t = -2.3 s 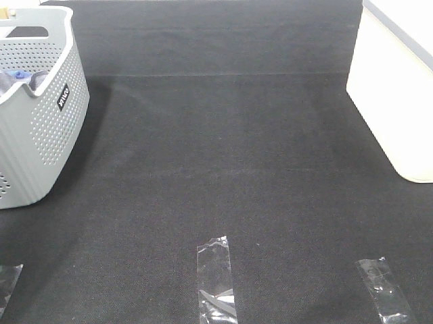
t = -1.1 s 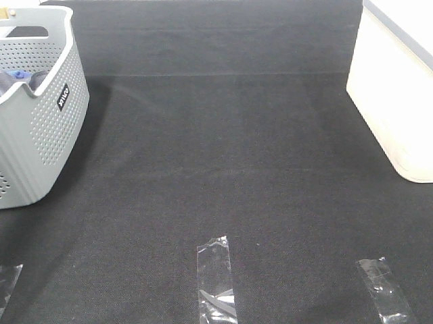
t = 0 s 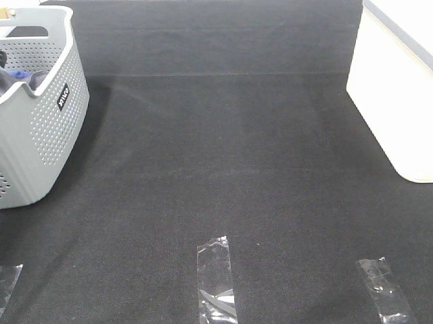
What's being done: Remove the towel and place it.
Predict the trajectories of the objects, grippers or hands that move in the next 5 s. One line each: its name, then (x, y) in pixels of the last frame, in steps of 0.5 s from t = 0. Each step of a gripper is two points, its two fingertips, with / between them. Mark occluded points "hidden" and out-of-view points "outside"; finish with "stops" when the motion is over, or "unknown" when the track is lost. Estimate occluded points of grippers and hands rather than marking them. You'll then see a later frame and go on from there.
grey towel: (14, 86) (14, 86) (14, 86) (13, 77) (17, 53) (32, 36) (58, 33) (110, 51) (161, 69) (163, 69) (165, 66)
right gripper: outside outside outside outside outside outside outside outside (292, 122)/(304, 105) (243, 155)/(258, 132) (221, 150)/(244, 135)

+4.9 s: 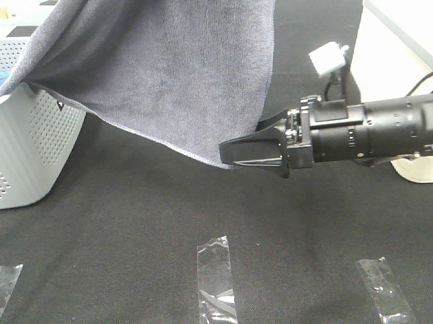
grey towel: (164, 66) (167, 66) (160, 68) (166, 52) (198, 33) (247, 24) (219, 55) (216, 70) (218, 54) (222, 37) (230, 48)
right gripper: (220, 153)/(250, 134) (222, 144)/(228, 139) (229, 119)/(233, 114) (238, 103)/(242, 99) outside outside outside outside outside outside outside

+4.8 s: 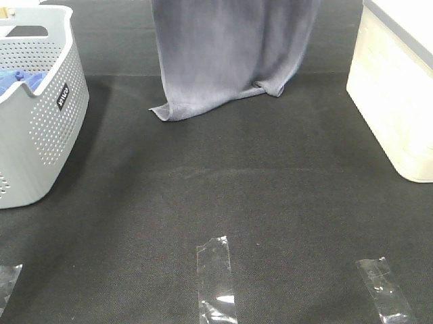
grey towel: (228, 47) (234, 50) (240, 52) (242, 76) (232, 150) (223, 218) (218, 234) stops
left gripper: outside outside outside (95, 49)/(100, 49) (65, 165)/(71, 165) outside outside outside (85, 213)/(125, 217) (94, 162)/(137, 165) (118, 106)/(164, 108)
right gripper: outside outside outside (372, 57)/(378, 59) (406, 170)/(411, 173) outside outside outside (406, 215)/(425, 224) (384, 157)/(411, 163) (337, 88)/(370, 91)

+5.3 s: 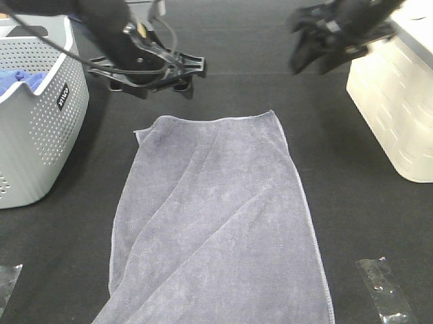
grey towel: (218, 234) (218, 234) (218, 234) (218, 234) (219, 233) (226, 226) (227, 226) (227, 225) (227, 225) (224, 219) (221, 214)
left gripper: (142, 98)/(189, 99) (141, 106)/(186, 110) (129, 109)/(175, 116) (123, 109)/(168, 119) (124, 110)/(168, 119) (127, 107)/(168, 116) (130, 115)/(170, 120) (134, 125)/(170, 126) (144, 129)/(169, 130) (146, 109)/(163, 110) (147, 90)/(157, 90)
right gripper: (294, 71)/(323, 72) (273, 91)/(297, 90) (271, 109)/(290, 107) (269, 128)/(282, 125) (276, 125)/(280, 124) (308, 109)/(312, 108) (312, 108)/(316, 106) (314, 107)/(318, 105) (313, 105)/(318, 104) (310, 92)/(314, 91) (306, 79)/(310, 78)

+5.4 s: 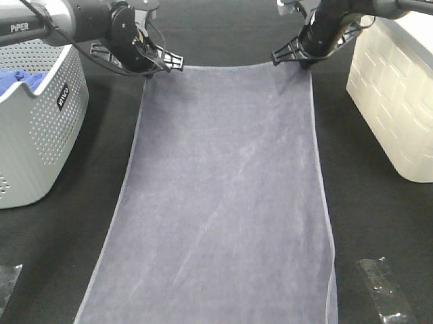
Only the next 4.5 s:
grey towel: (219, 209) (221, 202) (222, 197) (222, 207) (222, 211) stops
left gripper: (148, 74)/(152, 74) (150, 58)/(154, 58) (148, 53)/(152, 53) (152, 73)/(156, 73) (151, 76)/(157, 75) (146, 72)/(160, 65) outside outside outside outside
right gripper: (303, 68)/(307, 67) (293, 55)/(297, 55) (288, 50)/(292, 50) (281, 74)/(285, 75) (277, 76)/(283, 79) (275, 63)/(286, 73) outside outside outside outside

